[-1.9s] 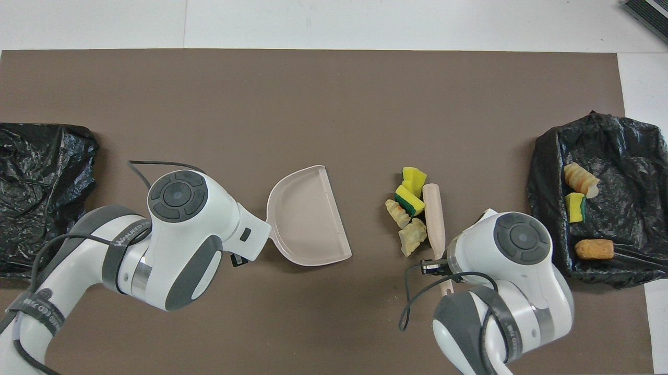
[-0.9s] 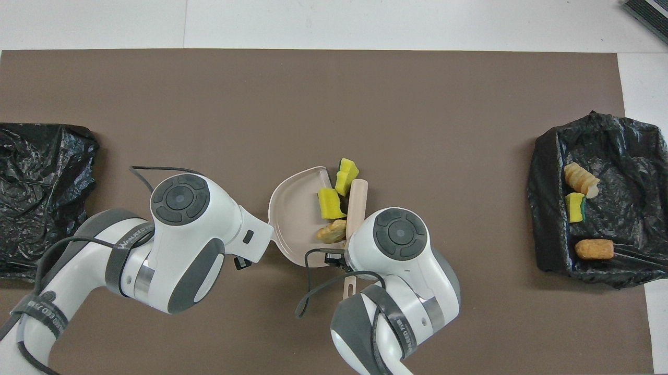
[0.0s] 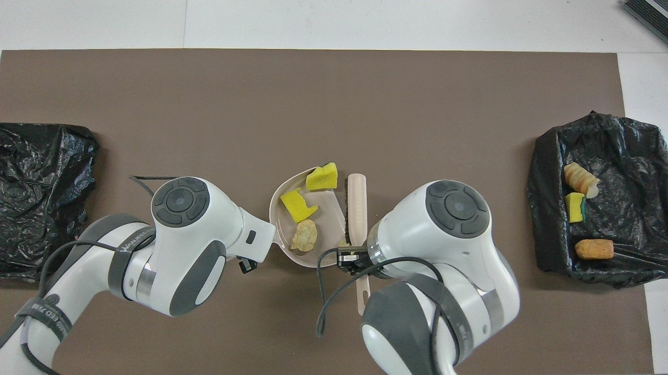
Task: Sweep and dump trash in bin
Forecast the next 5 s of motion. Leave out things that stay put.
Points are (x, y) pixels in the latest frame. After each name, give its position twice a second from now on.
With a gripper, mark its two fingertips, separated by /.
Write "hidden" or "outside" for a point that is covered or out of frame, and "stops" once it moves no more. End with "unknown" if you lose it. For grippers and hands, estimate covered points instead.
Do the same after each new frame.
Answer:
beige dustpan: (299, 221) (299, 220) (299, 220) (299, 219) (297, 215) (265, 178) (173, 152) (66, 149) (9, 170) (0, 181) hidden
beige hand brush: (359, 241) (411, 238) (371, 243) (349, 248) (384, 240) (391, 240) (376, 251) (345, 284) (321, 307) (316, 311) (316, 311)
yellow-green sponge piece: (322, 176) (322, 175) (322, 175) (322, 174) (313, 166) (271, 131) (173, 107) (65, 107) (9, 137) hidden hidden
yellow-green sponge piece: (299, 204) (299, 204) (299, 204) (296, 203) (290, 196) (252, 165) (157, 138) (44, 137) hidden hidden hidden
bread piece: (304, 235) (305, 235) (305, 235) (302, 232) (299, 225) (268, 190) (181, 164) (68, 163) (9, 185) hidden hidden
bread piece: hidden (352, 241) (348, 244) (318, 247) (319, 235) (294, 193) (210, 163) (102, 160) (27, 183) hidden hidden
robot's left gripper: (251, 251)/(245, 238) (252, 251)/(246, 239) (252, 251)/(246, 239) (252, 251)/(246, 239) (254, 250)/(247, 239) (233, 230)/(223, 221) (147, 209)/(133, 202) (1, 212)/outside outside outside outside
robot's right gripper: (368, 269)/(356, 269) (426, 260)/(415, 263) (389, 268)/(379, 272) (365, 274)/(355, 279) (401, 266)/(390, 270) (408, 265)/(397, 269) (403, 273)/(392, 277) (356, 314)/(345, 316) (329, 338)/(318, 339) (338, 337)/(306, 340) (377, 290)/(330, 293)

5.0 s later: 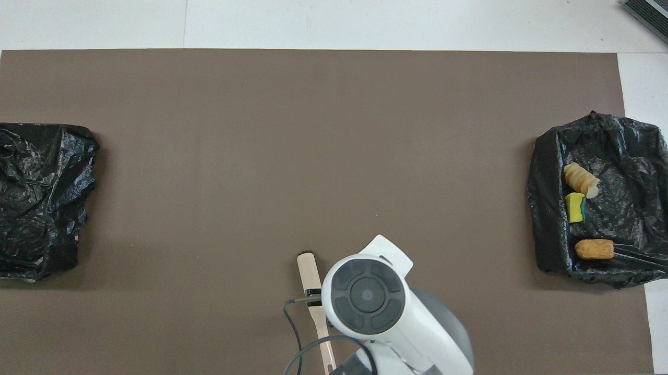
beige dustpan: hidden hidden hidden hidden hidden hidden (31, 119) (101, 121) (217, 120) (301, 134) (328, 151)
robot's left gripper: outside outside outside outside outside outside outside (42, 175)/(25, 164) (195, 179)/(178, 174) (301, 181)/(286, 180) (332, 198)/(319, 197)
robot's right gripper: (373, 295)/(327, 297) (460, 219)/(411, 229) (575, 164)/(524, 178) (613, 158)/(558, 164) (638, 173)/(577, 176) (634, 181)/(575, 183) stops

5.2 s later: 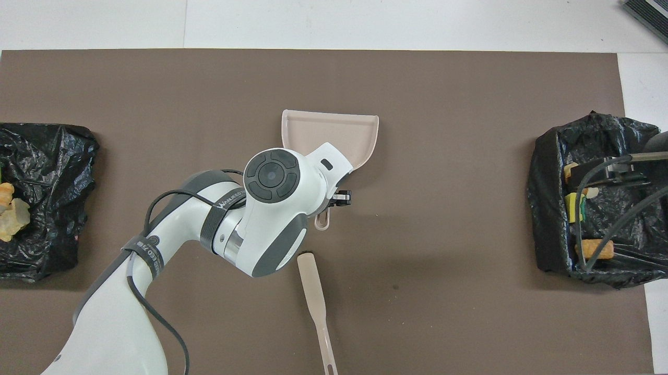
robot's left gripper: (331, 199)/(318, 199) (333, 201)/(321, 201) (332, 192)/(295, 192) (265, 179)/(223, 178) (183, 190)/(135, 185) (112, 199)/(56, 196) (41, 203)/outside (56, 187)/outside (64, 188)/(0, 187) (57, 187)/outside (56, 187)/outside

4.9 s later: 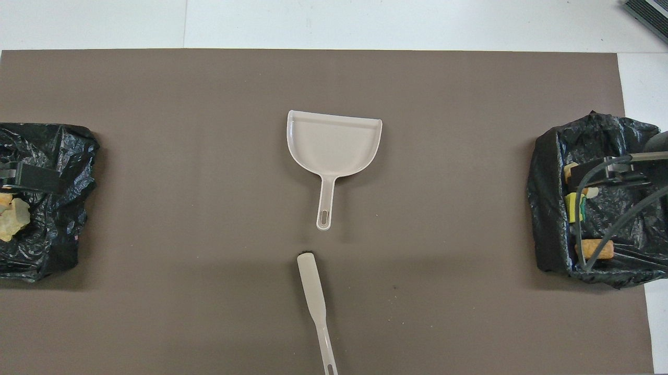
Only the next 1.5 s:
robot's left gripper: (56, 187)/outside (43, 184)/outside (30, 183)/outside (22, 183)/outside

